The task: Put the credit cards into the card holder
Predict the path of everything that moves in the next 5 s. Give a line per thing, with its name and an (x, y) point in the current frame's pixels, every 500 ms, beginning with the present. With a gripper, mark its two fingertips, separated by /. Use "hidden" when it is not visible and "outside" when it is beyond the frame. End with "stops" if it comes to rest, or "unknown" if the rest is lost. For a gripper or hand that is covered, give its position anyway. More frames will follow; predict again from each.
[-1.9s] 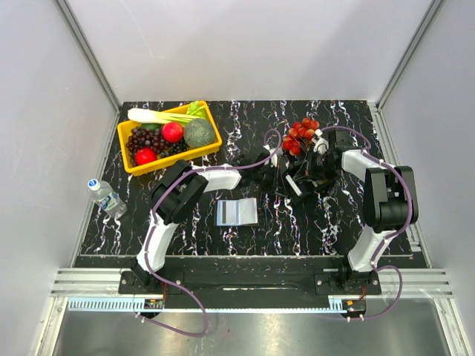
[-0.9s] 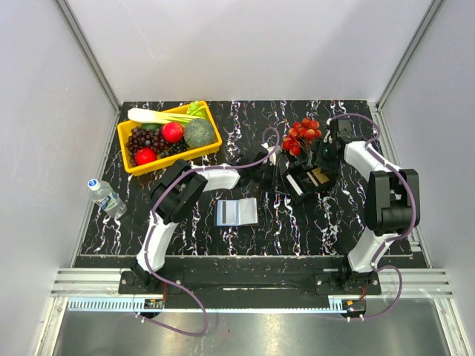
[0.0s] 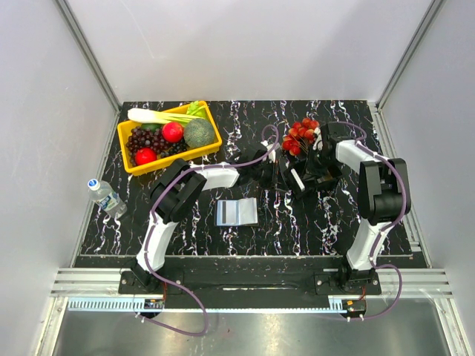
left gripper: (288, 191)/(287, 182) (289, 191)/(288, 183) (289, 190)/(289, 185) (289, 190)/(289, 185) (289, 190)/(289, 185) (289, 189)/(288, 183) (289, 188)/(288, 183) (289, 188)/(287, 183) (288, 188)/(287, 183) (287, 186)/(285, 180) (275, 175)/(272, 171)
right gripper: (303, 177)/(311, 180) (298, 174)/(306, 178) (292, 172)/(301, 176) (296, 172)/(305, 176) (294, 173)/(302, 176) (291, 173)/(300, 176) (292, 173)/(300, 175) (296, 172)/(301, 174) (301, 168)/(305, 170) (307, 159)/(310, 161) (301, 157)/(305, 160)

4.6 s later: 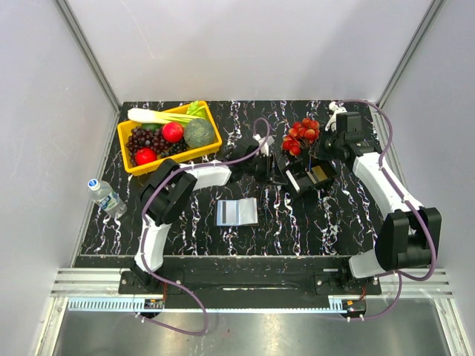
black credit card: (310, 165) (300, 168) (275, 187) (273, 193) (272, 195) (272, 196) (272, 195) (257, 192) (246, 197) (246, 207) (247, 207)
left gripper: (286, 184)/(284, 178) (270, 172)/(267, 168) (245, 163)/(242, 160) (240, 169)/(237, 165) (238, 169)/(235, 166) (236, 170)/(234, 166) (234, 175)/(231, 171) (230, 190)/(228, 186) (230, 203)/(228, 200) (232, 211)/(229, 208) (231, 211)/(229, 208)
right gripper: (310, 154)/(312, 156) (298, 159)/(302, 161) (276, 178)/(280, 180) (271, 185)/(275, 187) (270, 187)/(274, 189) (270, 188)/(273, 190) (270, 187)/(274, 189) (257, 185)/(260, 187) (246, 189)/(249, 192) (247, 198)/(250, 199) (247, 198)/(250, 200)

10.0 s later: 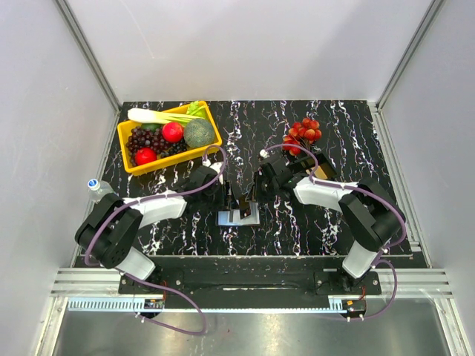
black credit card: (244, 207) (248, 203) (256, 196) (254, 208) (248, 212) (255, 199) (258, 191) (246, 207) (242, 212) stops
left gripper: (239, 208)/(237, 205) (242, 209)/(240, 206) (247, 208)/(245, 204) (249, 208)/(246, 205) (249, 208)/(247, 205) (251, 207)/(249, 203) (252, 206)/(249, 202) (241, 207)/(238, 203) (234, 213)/(232, 209) (232, 214)/(230, 210) (231, 215)/(229, 211)
right gripper: (246, 199)/(249, 201) (249, 195)/(252, 197) (257, 190)/(260, 192) (254, 199)/(257, 201) (249, 201)/(252, 204) (256, 191)/(259, 193) (259, 185)/(262, 188) (247, 198)/(250, 200) (243, 203)/(246, 205) stops

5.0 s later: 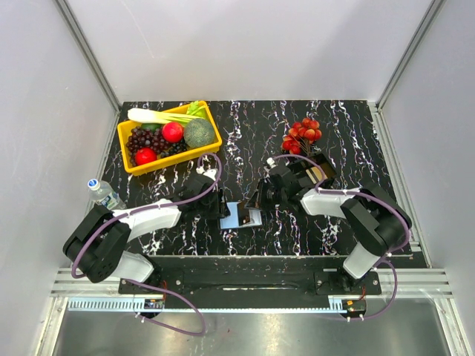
black credit card: (243, 214) (242, 214) (242, 214) (240, 214) (238, 214) (237, 214) (232, 215) stops
left gripper: (231, 215)/(229, 211) (228, 215)/(227, 211) (226, 215)/(225, 211) (226, 215)/(224, 211) (226, 215)/(224, 211) (227, 214)/(225, 211) (229, 214)/(227, 211) (229, 214)/(227, 211) (231, 212)/(228, 207) (248, 187)/(245, 182) (276, 186)/(273, 181)
right gripper: (245, 206)/(248, 208) (243, 207)/(246, 208) (243, 207)/(246, 208) (242, 207)/(245, 208) (240, 208)/(245, 210) (239, 211)/(247, 212) (234, 212)/(245, 214) (234, 210)/(245, 212) (252, 190)/(260, 195) (291, 178)/(299, 183) (294, 176)/(303, 181)

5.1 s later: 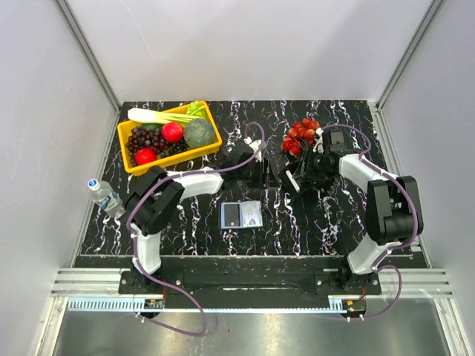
gold credit card: hidden hidden hidden (313, 180) (311, 179) (308, 176) (297, 169) (272, 186) (260, 200) stops
left gripper: (280, 187)/(278, 181) (286, 187)/(283, 180) (288, 185)/(285, 180) (287, 185)/(284, 179) (287, 185)/(284, 179) (286, 185)/(283, 179) (277, 186)/(274, 181) (252, 197)/(249, 193) (240, 210)/(239, 206) stops
right gripper: (293, 177)/(303, 181) (292, 176)/(302, 180) (288, 176)/(299, 180) (290, 175)/(299, 178) (292, 174)/(299, 176) (295, 171)/(300, 172) (299, 162)/(303, 164) (273, 180)/(277, 183) (262, 194)/(265, 196) stops

